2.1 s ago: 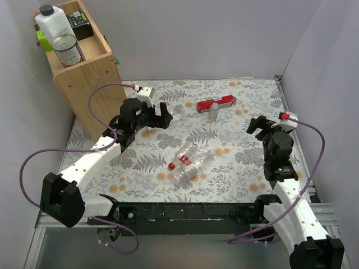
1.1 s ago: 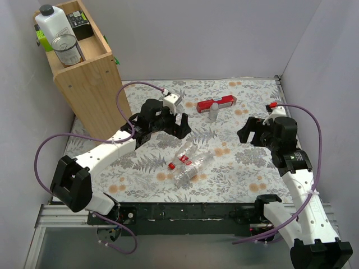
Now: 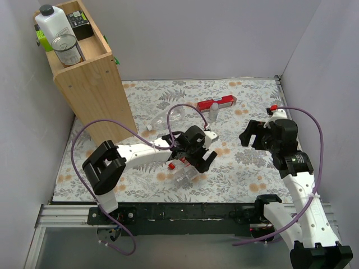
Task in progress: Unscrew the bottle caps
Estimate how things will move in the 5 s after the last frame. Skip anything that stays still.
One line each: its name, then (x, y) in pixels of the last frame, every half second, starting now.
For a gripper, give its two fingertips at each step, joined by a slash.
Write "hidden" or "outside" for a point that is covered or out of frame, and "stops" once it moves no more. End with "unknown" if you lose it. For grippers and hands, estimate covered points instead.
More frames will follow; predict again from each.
large clear plastic bottle: (192, 169) (192, 173) (195, 178) (199, 160) (203, 144) (203, 144) (203, 144) (203, 144) (203, 145) (203, 146) (200, 149)
robot's left gripper: (195, 157)/(208, 169) (191, 160)/(204, 172) (196, 173)/(202, 180) (201, 148)/(209, 155) (198, 142)/(206, 149) (198, 143)/(206, 150) (198, 144)/(206, 151) (195, 141)/(210, 155) (199, 148)/(213, 161) (202, 152)/(210, 159) (205, 155)/(207, 162)
robot's right gripper: (240, 136)/(257, 137) (239, 139)/(256, 141) (239, 139)/(255, 141) (231, 124)/(243, 126) (218, 120)/(226, 121) (212, 121)/(220, 122) (213, 121)/(218, 122) (214, 123)/(215, 123) (214, 121)/(216, 122) (214, 123)/(217, 123) (211, 124)/(214, 122)

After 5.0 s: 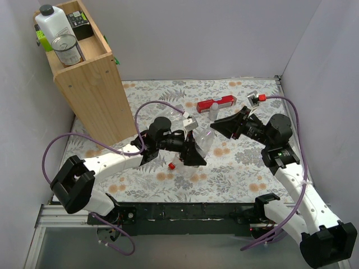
large clear plastic bottle: (200, 150) (196, 157) (199, 152) (203, 145) (202, 145) (200, 147) (199, 149) (197, 154) (198, 156) (201, 148) (202, 154)
robot's left gripper: (205, 156)/(207, 163) (204, 165)/(202, 173) (204, 153)/(207, 161) (200, 149)/(207, 157) (198, 149)/(205, 157) (197, 151)/(205, 159) (197, 152)/(205, 161) (204, 163)/(204, 172) (205, 164)/(204, 173) (203, 153)/(207, 162) (201, 156)/(207, 165)
robot's right gripper: (211, 124)/(213, 122) (211, 134)/(212, 130) (208, 139)/(214, 127) (218, 121)/(229, 119) (213, 123)/(222, 124) (210, 125)/(216, 126) (209, 126)/(213, 126) (209, 135)/(211, 130) (207, 145)/(210, 133) (217, 143)/(225, 135) (217, 137)/(225, 137)

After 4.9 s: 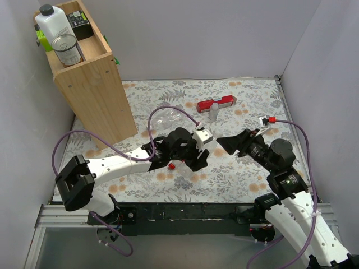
large clear plastic bottle: (202, 154) (202, 154) (202, 155) (200, 155) (198, 156) (196, 160) (196, 144) (187, 128) (183, 122) stops
robot's left gripper: (201, 155)/(207, 164) (200, 157)/(207, 166) (200, 157)/(207, 167) (202, 159)/(207, 168) (204, 166)/(202, 174) (204, 170)/(201, 177) (205, 160)/(206, 168) (186, 129)/(194, 135) (184, 126)/(192, 132) stops
robot's right gripper: (217, 138)/(226, 138) (216, 132)/(224, 135) (216, 134)/(220, 135) (214, 133)/(218, 133) (206, 134)/(208, 131) (209, 136)/(211, 130) (223, 116)/(229, 113) (241, 130)/(247, 130) (240, 131)/(246, 132) (241, 121)/(246, 122) (239, 118)/(249, 121)

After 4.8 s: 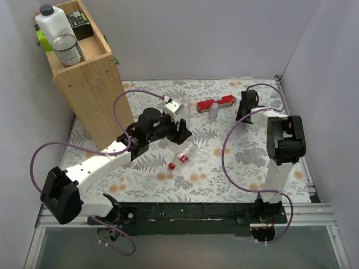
large clear plastic bottle: (183, 122) (183, 123) (188, 130) (191, 135) (193, 140) (194, 143) (225, 130) (254, 120) stops
robot's left gripper: (183, 126)/(192, 133) (183, 127)/(192, 134) (188, 131)/(195, 139) (194, 142)/(198, 150) (196, 146)/(200, 155) (195, 147)/(200, 158) (190, 134)/(201, 149) stops
robot's right gripper: (241, 119)/(246, 121) (238, 118)/(250, 121) (238, 114)/(250, 117) (210, 111)/(217, 106) (197, 121)/(203, 116) (198, 124)/(201, 122) (227, 113)/(233, 112) (258, 106)/(266, 106) (254, 104)/(262, 104) (254, 106)/(263, 107) (249, 109)/(268, 111)

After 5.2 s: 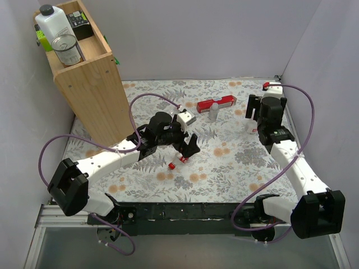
small clear bottle with red label: (184, 155) (184, 155) (181, 145) (177, 126) (176, 122) (176, 123) (178, 124) (191, 127) (200, 153) (199, 175) (197, 180)
red bottle cap: (172, 166) (172, 165) (172, 158) (173, 143) (176, 140) (175, 141) hidden hidden hidden hidden hidden
robot's left gripper: (188, 136)/(200, 150) (183, 144)/(197, 155) (183, 148)/(192, 153) (177, 111)/(185, 110) (177, 115)/(182, 112) (176, 116)/(181, 113) (176, 117)/(180, 114) (173, 115)/(181, 112) (181, 125)/(189, 136) (202, 170)/(201, 192) (201, 177)/(201, 194)
robot's right gripper: (253, 107)/(273, 109) (262, 101)/(281, 104) (248, 107)/(262, 107) (194, 129)/(204, 124) (178, 142)/(189, 137) (172, 145)/(181, 141) (171, 142)/(176, 140) (185, 146)/(190, 144) (206, 177)/(210, 175) (211, 196)/(213, 194) (210, 197)/(212, 196)

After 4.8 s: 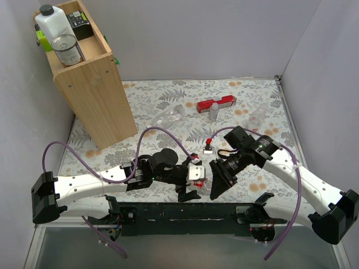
small clear bottle with red label: (197, 183) (195, 172) (190, 151) (190, 149) (190, 148) (188, 148) (186, 148) (185, 152) (185, 150) (185, 146) (184, 146)
red bottle cap: hidden hidden (204, 141) (202, 139) (200, 137) (199, 137) (197, 137) (194, 138) (193, 133) hidden hidden
robot's left gripper: (201, 173)/(201, 197) (200, 178)/(201, 193) (190, 149)/(198, 158) (189, 147)/(198, 155) (189, 145)/(197, 153) (188, 145)/(197, 153) (189, 146)/(196, 154) (191, 151)/(193, 159) (192, 149)/(194, 157) (189, 143)/(195, 150) (188, 143)/(194, 150)
robot's right gripper: (210, 198)/(212, 197) (208, 192)/(211, 191) (202, 150)/(210, 147) (199, 129)/(205, 129) (196, 131)/(204, 131) (197, 132)/(201, 132) (194, 132)/(198, 131) (191, 135)/(193, 132) (190, 135)/(195, 129) (187, 128)/(195, 124) (188, 126)/(191, 125)

